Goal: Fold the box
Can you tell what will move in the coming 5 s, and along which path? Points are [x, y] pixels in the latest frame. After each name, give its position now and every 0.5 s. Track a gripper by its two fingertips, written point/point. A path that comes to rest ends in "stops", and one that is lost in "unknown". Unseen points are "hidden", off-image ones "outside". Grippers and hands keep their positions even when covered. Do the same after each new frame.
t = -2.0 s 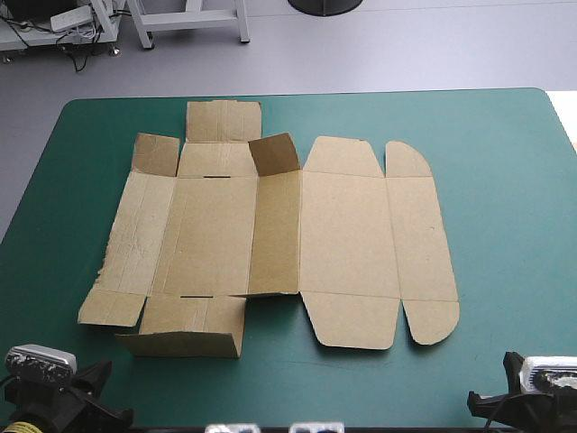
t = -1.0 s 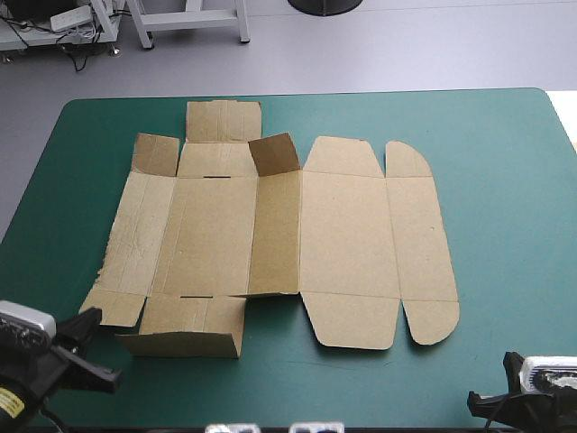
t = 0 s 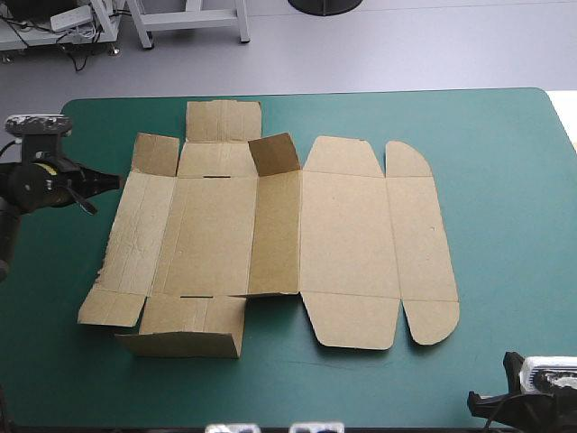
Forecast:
brown cardboard box: [270, 235] [270, 235] [270, 235] [270, 235] [271, 235] [283, 233] [304, 236] [314, 247] [333, 255] [346, 281] [344, 292]
left gripper: [81, 176]/[85, 180] [67, 217]/[67, 222] [76, 236]/[76, 243] [114, 253]/[110, 251] [133, 249]/[128, 255] [155, 255]/[151, 259] [177, 247]/[173, 248] [185, 212]/[181, 210] [207, 174]/[205, 170] [258, 165]/[257, 161] [280, 184]/[280, 179]
right gripper: [507, 354]/[514, 353] [507, 354]/[514, 353] [508, 354]/[515, 353] [511, 354]/[518, 353] [512, 354]/[519, 353] [512, 354]/[519, 353] [512, 354]/[519, 353] [512, 354]/[519, 353] [512, 354]/[519, 353] [514, 352]/[521, 351] [525, 333]/[532, 332]

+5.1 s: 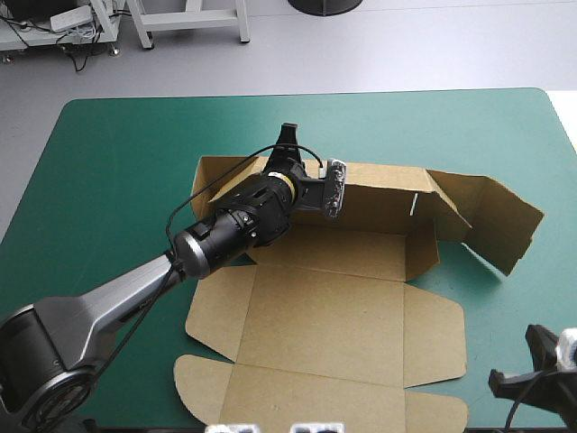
brown cardboard box: [343, 293] [343, 294] [343, 294] [343, 294] [336, 296] [326, 298] [324, 298] [324, 298] [324, 298] [325, 298] [332, 299]
right gripper: [528, 327]/[536, 326] [498, 243]/[503, 244] [467, 160]/[470, 163] [460, 136]/[461, 141] [468, 193]/[471, 198] [452, 223]/[454, 229] [442, 243]/[443, 249] [426, 249]/[427, 255] [416, 243]/[417, 249] [404, 236]/[404, 243] [419, 224]/[419, 231]

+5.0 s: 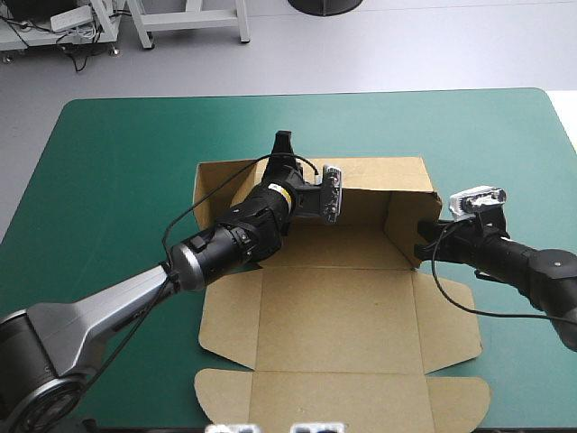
left gripper: [280, 196]/[281, 190] [284, 204]/[285, 180] [292, 213]/[290, 180] [298, 219]/[291, 186] [229, 182]/[212, 160] [146, 156]/[124, 147] [118, 169]/[107, 162] [97, 179]/[94, 173] stops
right gripper: [418, 224]/[418, 231] [420, 222]/[420, 229] [422, 221]/[422, 229] [424, 220]/[424, 227] [421, 225]/[422, 231] [413, 219]/[416, 223] [405, 192]/[409, 196] [406, 164]/[414, 167] [418, 156]/[436, 161] [408, 196]/[426, 198] [400, 202]/[412, 204]

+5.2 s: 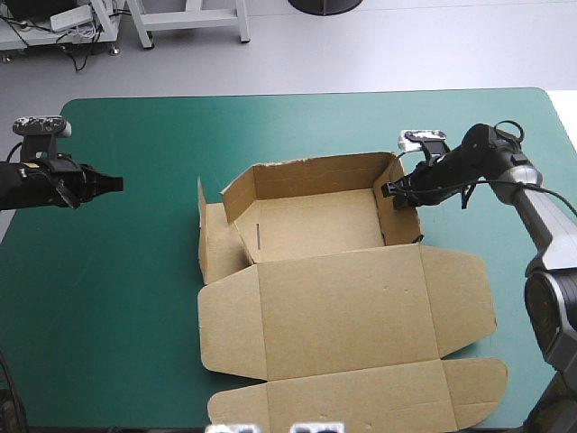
brown cardboard box: [341, 301] [330, 257] [319, 207] [357, 191] [389, 174] [362, 170] [343, 172] [335, 172] [327, 173] [337, 172] [347, 170]
left gripper: [98, 181]/[95, 176] [98, 161]/[94, 155] [98, 138]/[95, 131] [120, 110]/[115, 102] [139, 85]/[134, 77] [144, 108]/[140, 99] [157, 118]/[154, 110] [180, 120]/[178, 112] [201, 123]/[199, 114] [150, 95]/[146, 86] [98, 77]/[92, 68]
right gripper: [397, 205]/[407, 206] [394, 155]/[403, 156] [392, 101]/[400, 101] [438, 89]/[447, 90] [480, 78]/[489, 79] [469, 55]/[478, 58] [453, 43]/[462, 46] [425, 59]/[434, 61] [397, 78]/[406, 78] [404, 78]/[413, 78] [414, 78]/[423, 78]

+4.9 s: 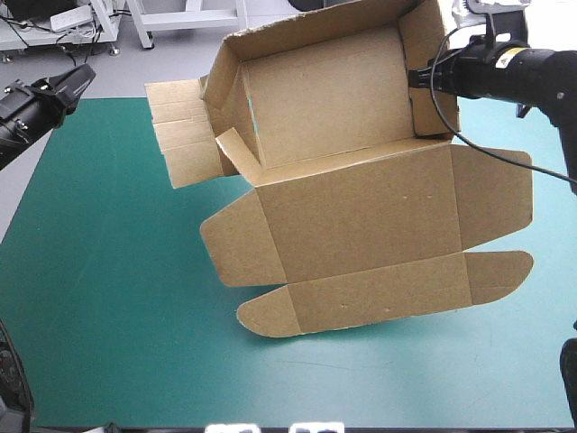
brown cardboard box: [348, 170] [342, 169] [336, 169] [332, 169] [332, 170] [332, 171] [331, 172] [331, 169] [330, 167] [316, 175] [309, 219]
left gripper: [95, 75]/[88, 66] [119, 87]/[114, 79] [144, 100]/[140, 91] [166, 109]/[164, 101] [182, 111]/[180, 103] [198, 112]/[196, 104] [209, 114]/[207, 106] [209, 118]/[207, 109] [220, 127]/[218, 118] [216, 121]/[214, 112] [210, 142]/[201, 140]
right gripper: [413, 78]/[422, 78] [419, 75]/[428, 75] [426, 71]/[435, 71] [429, 68]/[438, 67] [421, 67]/[430, 67] [413, 66]/[422, 66] [405, 65]/[414, 65] [399, 66]/[408, 66] [388, 71]/[397, 71] [375, 79]/[384, 79] [373, 108]/[382, 108]

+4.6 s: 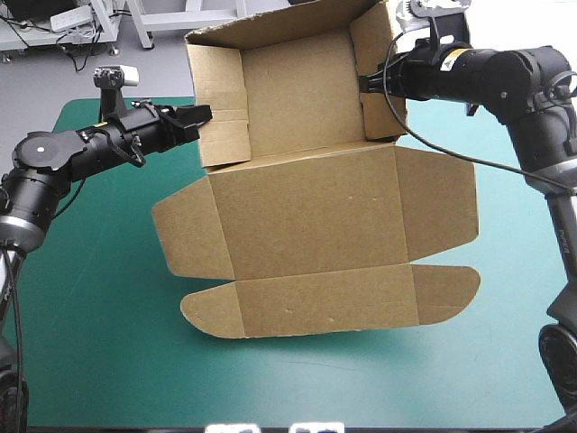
brown cardboard box: [311, 178] [308, 234] [283, 268] [281, 275] [278, 273] [278, 272] [278, 272] [278, 272] [282, 271] [385, 245] [464, 226]
left gripper: [212, 116]/[209, 107] [209, 151]/[199, 152] [208, 185]/[197, 185] [212, 196]/[201, 197] [214, 193]/[203, 194] [228, 195]/[200, 195] [215, 143]/[189, 148] [172, 234]/[150, 232] [125, 350]/[107, 338] [117, 349]/[98, 338] [111, 348]/[91, 338]
right gripper: [371, 81]/[380, 81] [373, 118]/[382, 118] [349, 166]/[356, 166] [340, 183]/[347, 181] [339, 185]/[347, 184] [337, 178]/[356, 173] [334, 149]/[355, 146] [338, 162]/[353, 160] [347, 182]/[355, 180] [459, 176]/[467, 175] [546, 170]/[554, 171]

